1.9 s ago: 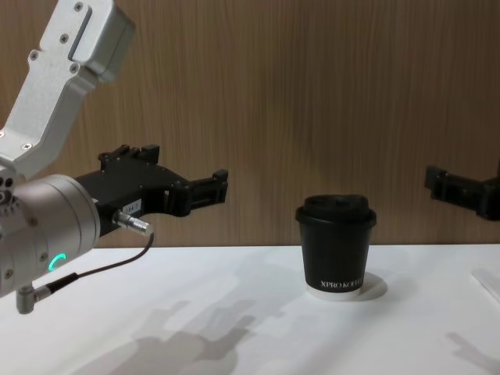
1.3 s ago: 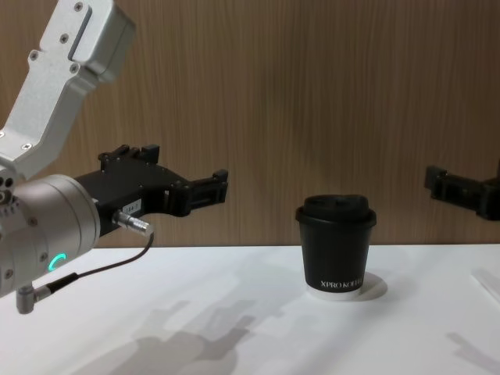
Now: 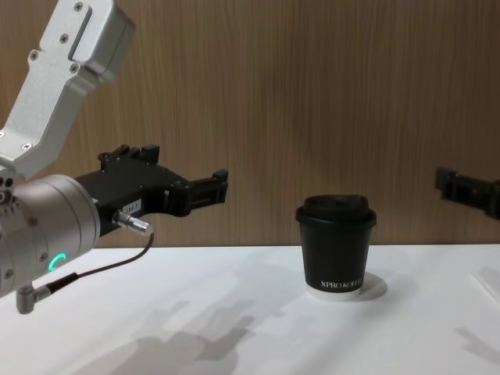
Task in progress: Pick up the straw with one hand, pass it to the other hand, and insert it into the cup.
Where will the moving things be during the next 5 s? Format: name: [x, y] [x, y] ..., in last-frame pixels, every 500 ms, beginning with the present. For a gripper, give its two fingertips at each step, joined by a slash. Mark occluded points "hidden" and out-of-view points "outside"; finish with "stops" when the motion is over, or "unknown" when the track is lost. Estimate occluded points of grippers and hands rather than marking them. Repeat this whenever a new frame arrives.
right gripper: [440, 178]/[498, 170] [459, 209]/[498, 201] [478, 240]/[498, 232] [498, 271]/[498, 263] [498, 300]/[498, 291] outside outside outside outside outside outside

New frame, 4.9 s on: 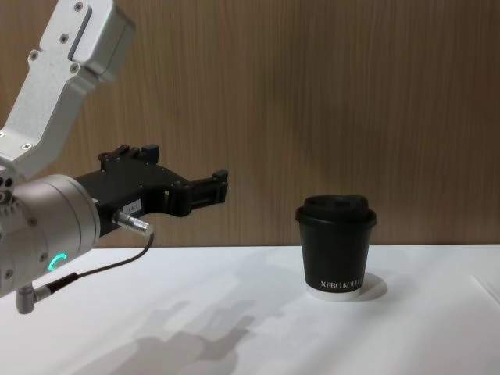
white straw: [491, 291] [491, 291] [491, 291] hidden [481, 302] [482, 302] [481, 290] [480, 234] [475, 164] [472, 98] [465, 52]

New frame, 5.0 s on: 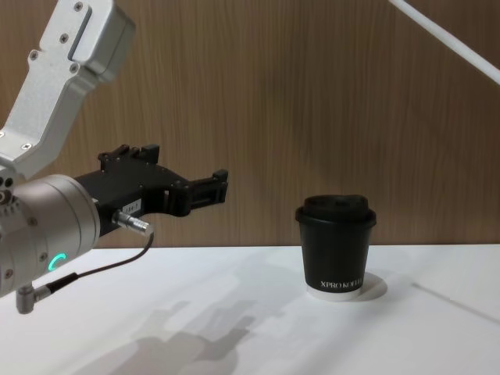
white straw: [465, 52] [462, 40] [457, 31] [447, 27] [445, 26] stops
left gripper: [154, 152]/[223, 177] [154, 152]/[223, 177] [155, 152]/[223, 177] [158, 146]/[227, 170] [171, 118]/[236, 126] [184, 86]/[245, 74] [202, 54]/[257, 21] [241, 26]/[301, 0] [278, 2]/[336, 0] outside outside
right gripper: outside outside [483, 39]/[487, 36] [471, 32]/[476, 30] [469, 31]/[474, 29] stops

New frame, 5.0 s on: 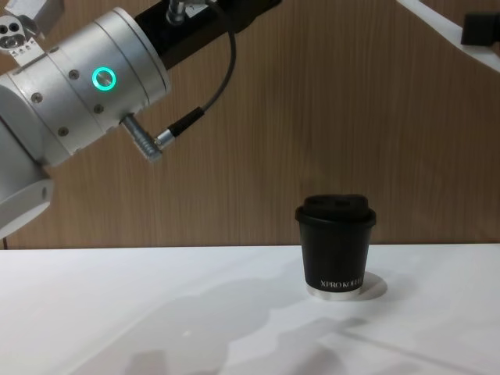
white straw: [443, 25] [442, 25] [440, 24] [423, 24] [400, 26] [389, 36] [360, 56] [343, 57] [329, 63] [318, 78] [318, 85]
left gripper: outside outside outside outside outside outside outside outside [315, 0]/[320, 0] [315, 15]/[321, 16] [319, 26]/[324, 28]
right gripper: [467, 30]/[472, 28] [467, 30]/[472, 28] [467, 30]/[472, 28] [465, 31]/[471, 28] [455, 34]/[469, 27] [446, 38]/[473, 25] stops

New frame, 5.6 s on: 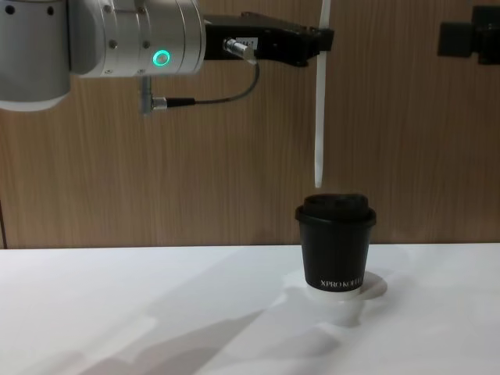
white straw: [320, 91] [320, 97] [319, 104] [319, 114] [317, 132] [313, 180] [312, 199] stops
left gripper: [323, 37]/[329, 41] [323, 50]/[329, 53] [323, 61]/[328, 65] [321, 71]/[327, 75] [320, 79]/[330, 83] [309, 77]/[342, 90] [299, 75]/[348, 94] [298, 70]/[353, 90] [302, 61]/[362, 80] [303, 57]/[365, 76] [303, 56]/[366, 75]
right gripper: [443, 40]/[477, 24] [443, 40]/[477, 24] [443, 40]/[477, 24] [443, 40]/[477, 24] [443, 40]/[477, 24] [443, 40]/[477, 24] [438, 20]/[471, 6] outside outside outside outside

